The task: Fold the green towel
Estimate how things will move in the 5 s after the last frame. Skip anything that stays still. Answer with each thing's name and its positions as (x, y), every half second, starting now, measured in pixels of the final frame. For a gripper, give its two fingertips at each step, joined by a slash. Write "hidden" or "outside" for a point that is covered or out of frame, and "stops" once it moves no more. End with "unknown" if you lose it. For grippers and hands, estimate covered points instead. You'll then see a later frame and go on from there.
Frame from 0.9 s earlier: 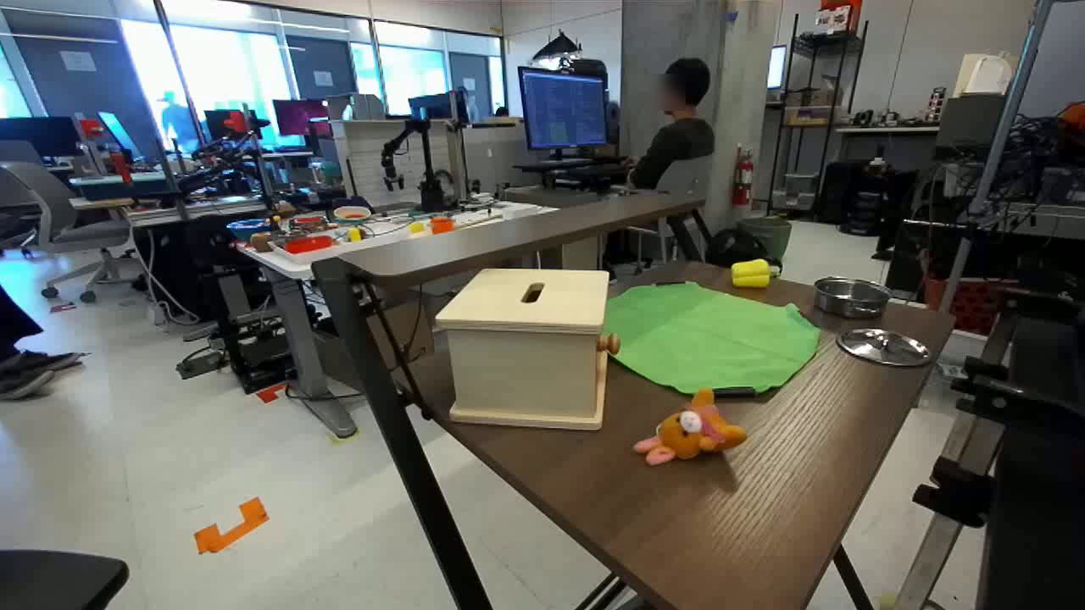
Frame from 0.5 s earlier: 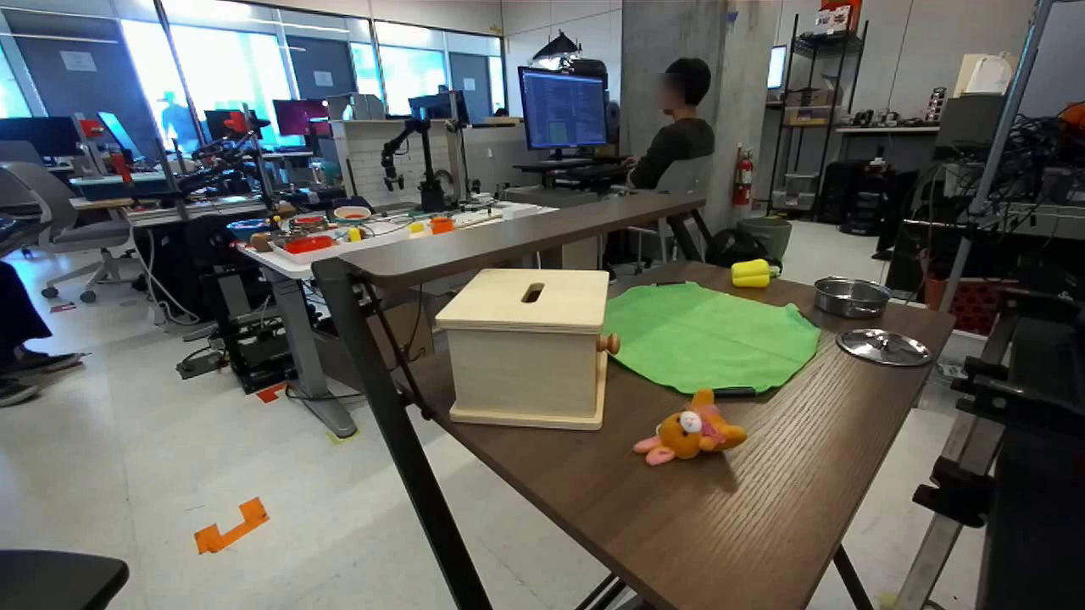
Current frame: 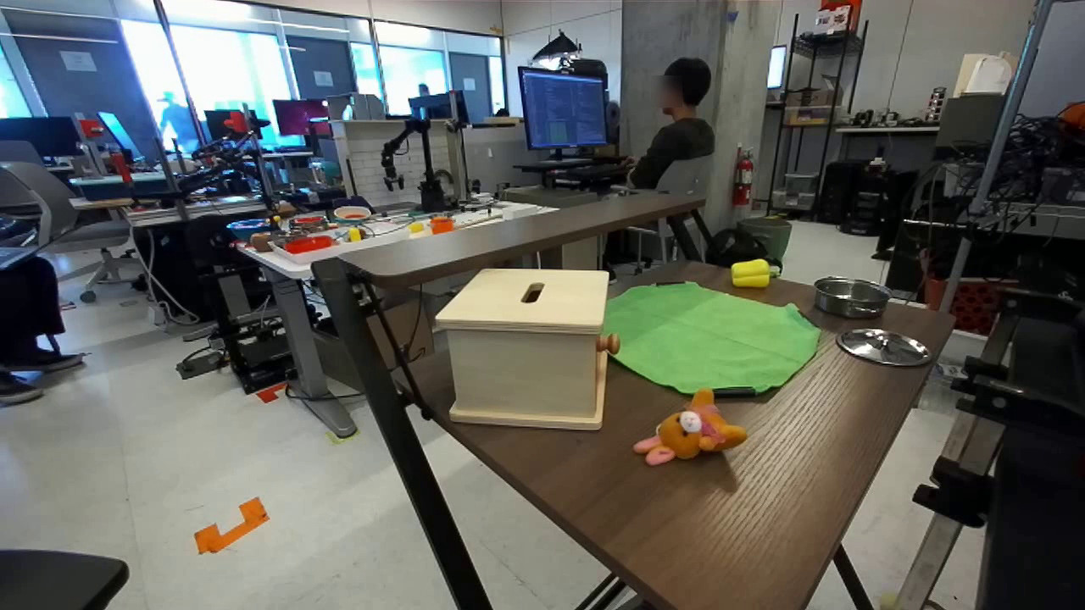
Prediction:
gripper: outside outside outside outside outside outside (1081, 124)/(1027, 128) (985, 192)/(920, 195) (921, 243)/(854, 248) (927, 245)/(859, 250) (912, 259)/(845, 264)

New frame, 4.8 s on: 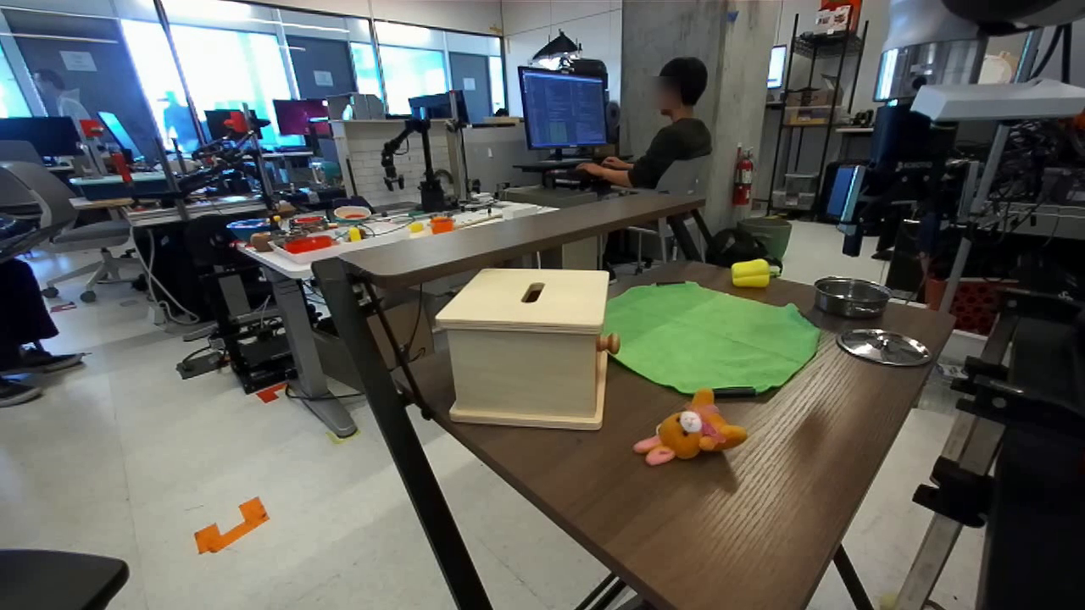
gripper: (922, 250)/(854, 255) (895, 275)/(830, 281) (872, 298)/(808, 305) (851, 306)/(789, 312) (834, 326)/(797, 329) (813, 326)/(810, 327) (810, 294)/(807, 294) (781, 257)/(779, 257) (736, 258)/(734, 258) (701, 273)/(698, 273) (696, 297)/(694, 297)

